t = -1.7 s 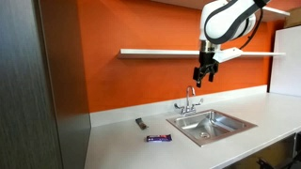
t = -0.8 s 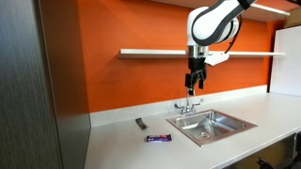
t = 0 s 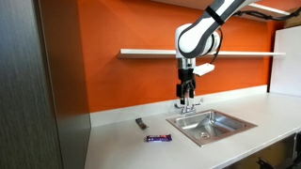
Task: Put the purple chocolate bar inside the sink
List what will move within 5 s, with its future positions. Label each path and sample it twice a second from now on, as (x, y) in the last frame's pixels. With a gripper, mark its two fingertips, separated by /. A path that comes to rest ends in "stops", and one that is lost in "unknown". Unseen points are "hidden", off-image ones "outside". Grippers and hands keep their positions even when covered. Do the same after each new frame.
gripper: (191, 97)/(184, 104) (182, 105)/(175, 112) (173, 114)/(166, 121) (168, 120)/(161, 128) (165, 126)/(158, 133) (166, 128)/(158, 135) (165, 128)/(158, 135) (165, 128)/(158, 135) (164, 128)/(158, 136) (161, 129)/(158, 138) (159, 132)/(157, 140)

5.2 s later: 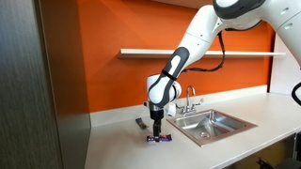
purple chocolate bar: (159, 138) (159, 138) (159, 137) (159, 135) (158, 133) (158, 131) (159, 128) (164, 125) (174, 125) (182, 125) (187, 124)
gripper: (159, 132)/(158, 141) (158, 133)/(158, 142) (158, 136)/(158, 141) (158, 136)/(158, 140) (157, 135)/(157, 139) (157, 130)/(157, 133) (158, 127)/(157, 130) (165, 125)/(162, 127) (174, 124)/(171, 126) (183, 124)/(179, 126) (189, 123)/(185, 125)

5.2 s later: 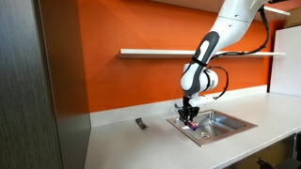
purple chocolate bar: (189, 123) (189, 123) (193, 124) (196, 125) (198, 128) (198, 132) (197, 136) stops
gripper: (190, 123)/(186, 125) (190, 123)/(186, 125) (192, 125)/(188, 126) (198, 125)/(193, 126) (201, 127)/(197, 127) (201, 131)/(197, 132) (199, 138)/(195, 138) (198, 139)/(194, 139) (201, 137)/(191, 138) (200, 132)/(189, 133) (201, 126)/(190, 128)

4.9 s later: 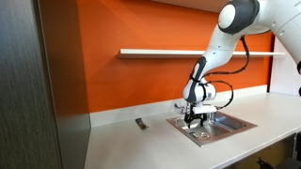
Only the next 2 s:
gripper: (201, 126)/(190, 128) (202, 125)/(190, 128) (204, 127)/(192, 131) (207, 129)/(194, 133) (207, 129)/(194, 133)

